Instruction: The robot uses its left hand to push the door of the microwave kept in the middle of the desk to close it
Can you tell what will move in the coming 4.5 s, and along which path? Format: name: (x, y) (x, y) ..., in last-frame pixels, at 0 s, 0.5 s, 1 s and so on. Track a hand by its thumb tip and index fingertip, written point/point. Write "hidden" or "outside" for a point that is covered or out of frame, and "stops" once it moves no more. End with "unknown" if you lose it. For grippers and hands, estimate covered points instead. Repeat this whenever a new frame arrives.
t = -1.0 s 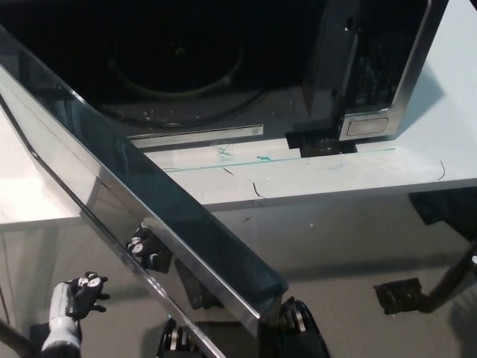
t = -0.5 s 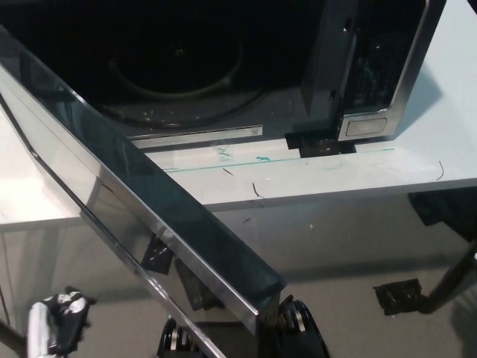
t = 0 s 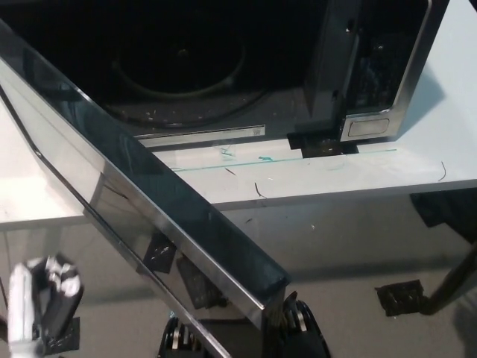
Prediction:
black and steel microwave door: (139, 198) (157, 181) (182, 141) (185, 97) (178, 78) stops
left robot hand: (60, 256)/(57, 280) (125, 167)/(121, 200) (177, 139)/(171, 169) (193, 99)/(184, 124) (188, 79)/(177, 102) (159, 127)/(150, 155) (134, 215)/(126, 245) (98, 259)/(89, 286) (85, 260)/(79, 285) (85, 267)/(80, 288)

